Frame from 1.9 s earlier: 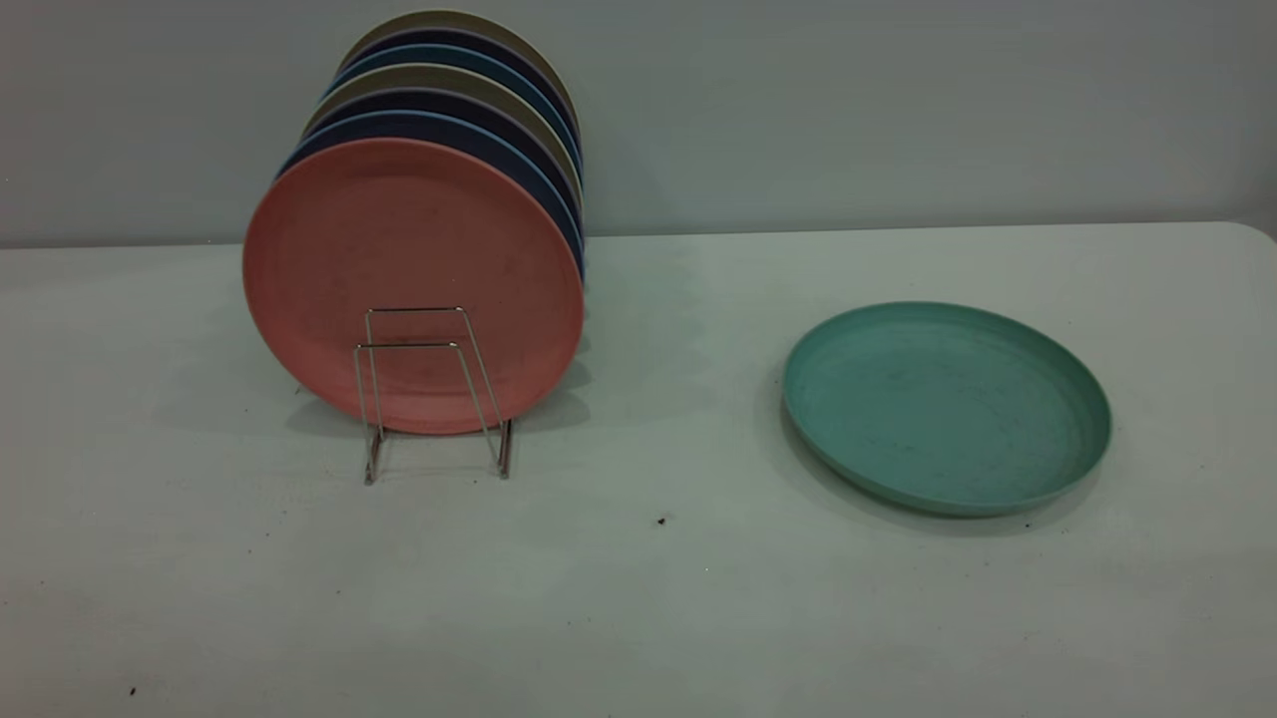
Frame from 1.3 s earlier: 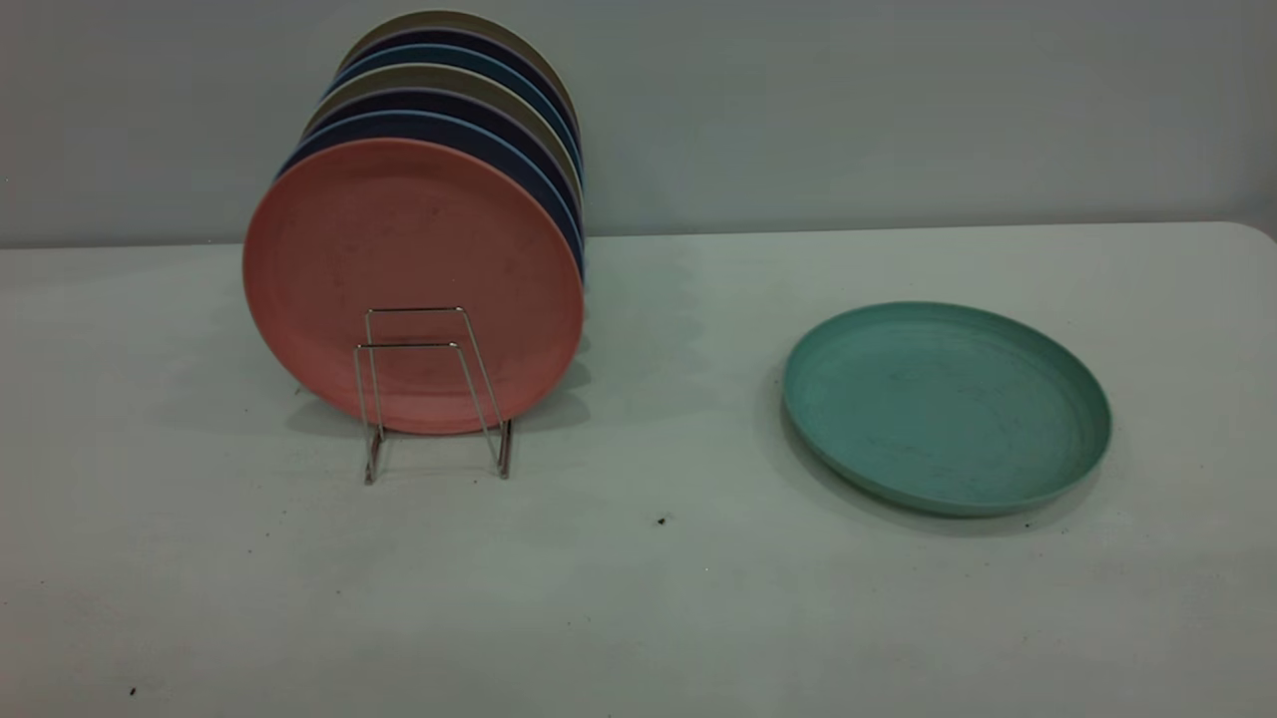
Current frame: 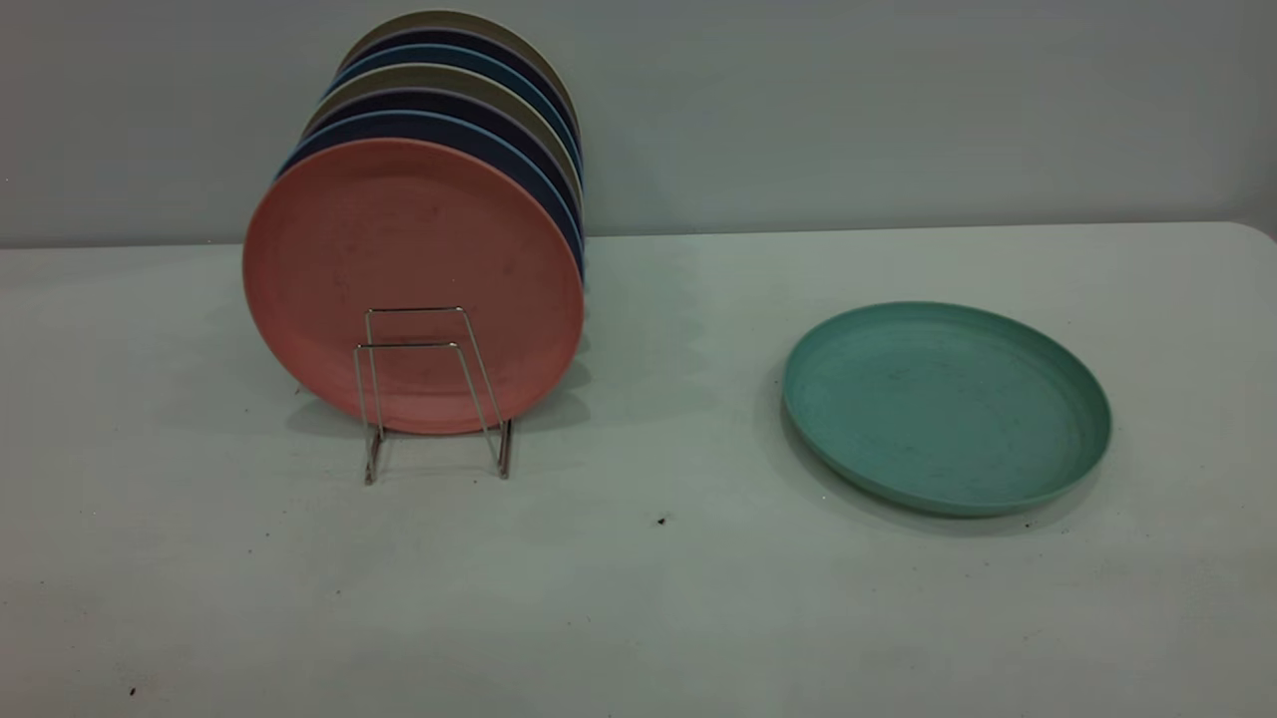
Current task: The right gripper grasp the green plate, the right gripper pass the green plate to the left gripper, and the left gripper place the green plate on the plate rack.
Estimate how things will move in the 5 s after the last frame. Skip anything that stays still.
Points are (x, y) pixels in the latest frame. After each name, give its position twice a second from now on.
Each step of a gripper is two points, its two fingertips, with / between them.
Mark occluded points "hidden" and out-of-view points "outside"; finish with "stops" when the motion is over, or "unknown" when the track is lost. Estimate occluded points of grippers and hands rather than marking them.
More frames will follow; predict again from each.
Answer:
green plate: (946, 407) (946, 407) (946, 407) (946, 407) (946, 407) (946, 407) (955, 416) (904, 428) (730, 447) (624, 461) (554, 472)
robot's left gripper: outside outside outside outside outside outside outside (153, 248)/(201, 204) (356, 403)/(399, 364) (373, 489)/(415, 456) (388, 477)/(405, 464)
robot's right gripper: outside outside outside (1076, 276)/(1157, 288) (1088, 358)/(1151, 383) (1047, 392)/(1092, 417) (1075, 418)/(1077, 418) (1064, 362)/(1066, 362) (841, 369)/(842, 369) (749, 334)/(751, 335) (681, 349)/(686, 352)

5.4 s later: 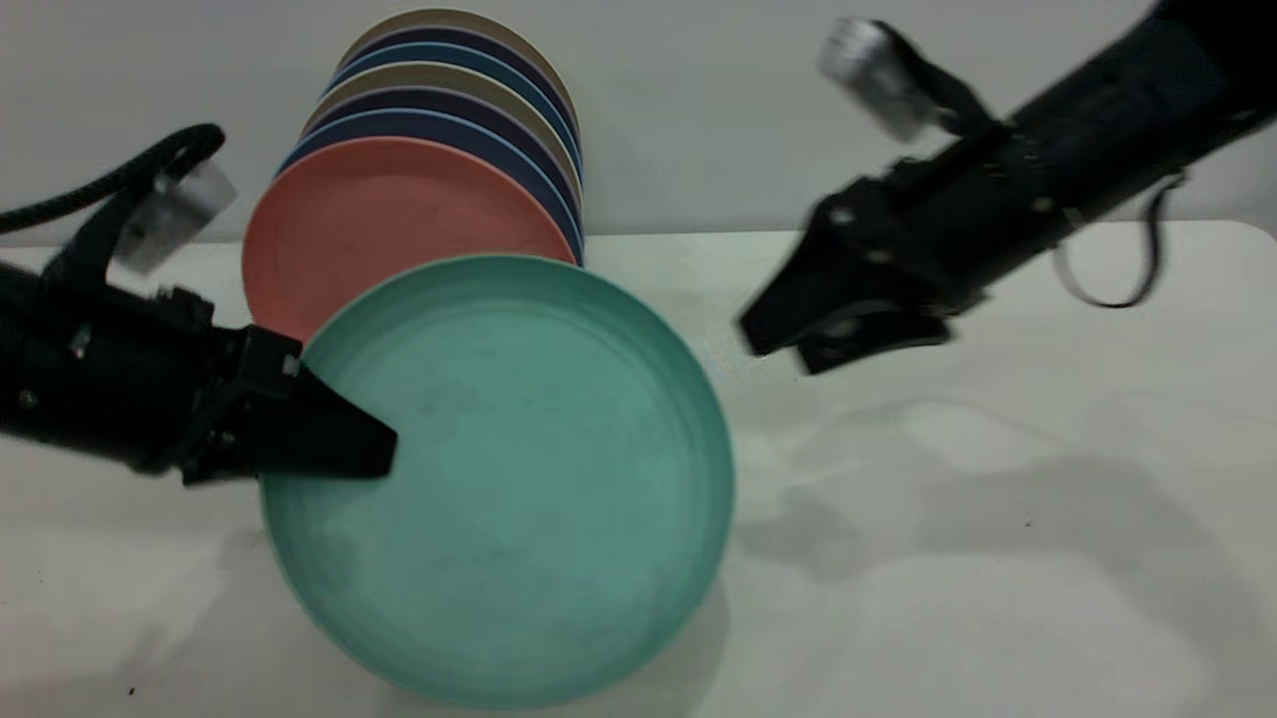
green plate: (497, 481) (417, 311) (337, 142) (316, 144) (319, 172) (332, 252) (351, 304) (389, 317) (401, 319) stops
robot's left gripper: (376, 459)/(386, 456) (308, 211)/(309, 224) (265, 28)/(269, 43) (247, 29)/(252, 44) (256, 72)/(260, 87) (280, 169)/(284, 182) (291, 173)/(297, 197) (324, 146)/(331, 181) outside/(297, 11) (163, 56)/(248, 33) outside
robot's right gripper: (747, 337)/(795, 357) (944, 325)/(990, 354) (956, 337)/(998, 362) (956, 337)/(998, 362) (957, 338)/(999, 363) (957, 338)/(999, 363) (957, 338)/(1000, 362) (957, 338)/(1000, 362) (954, 333)/(993, 360) (1071, 209)/(1131, 205) outside

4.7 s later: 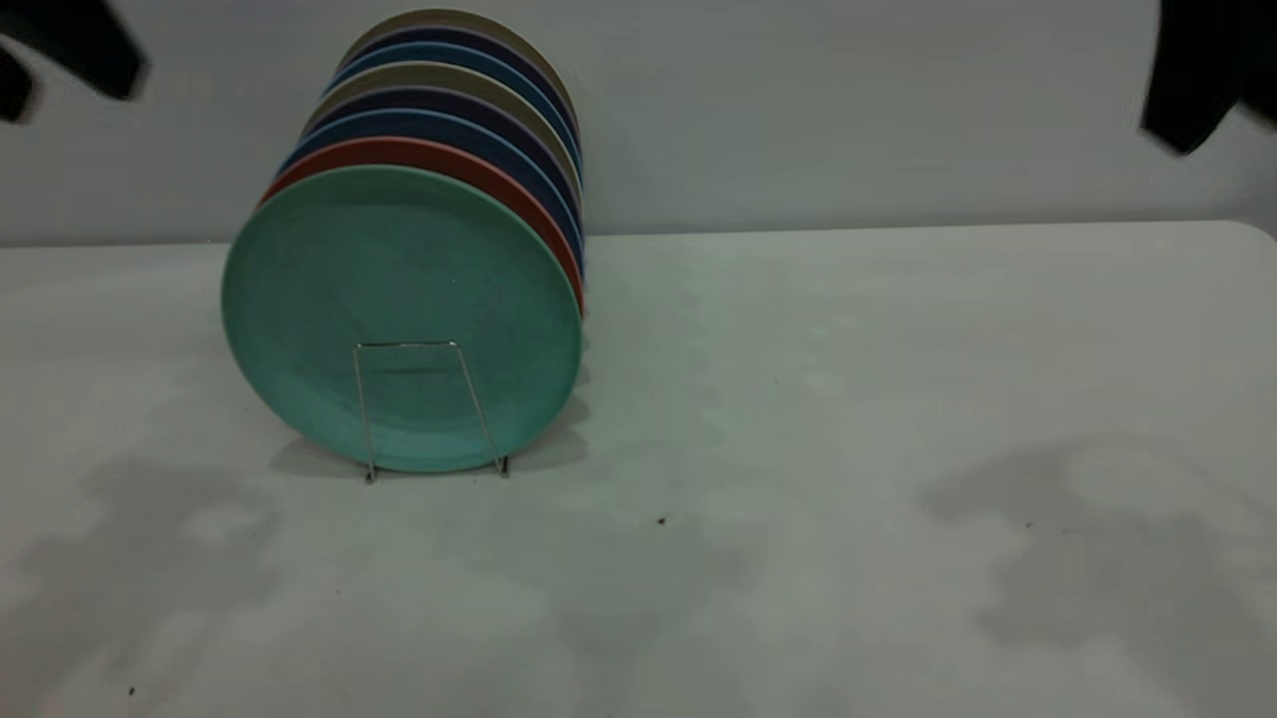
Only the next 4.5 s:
robot's left gripper: (24, 91)/(126, 71) outside outside outside outside outside outside outside outside outside
robot's right gripper: (1175, 124)/(1266, 101) outside outside outside outside outside outside outside outside outside

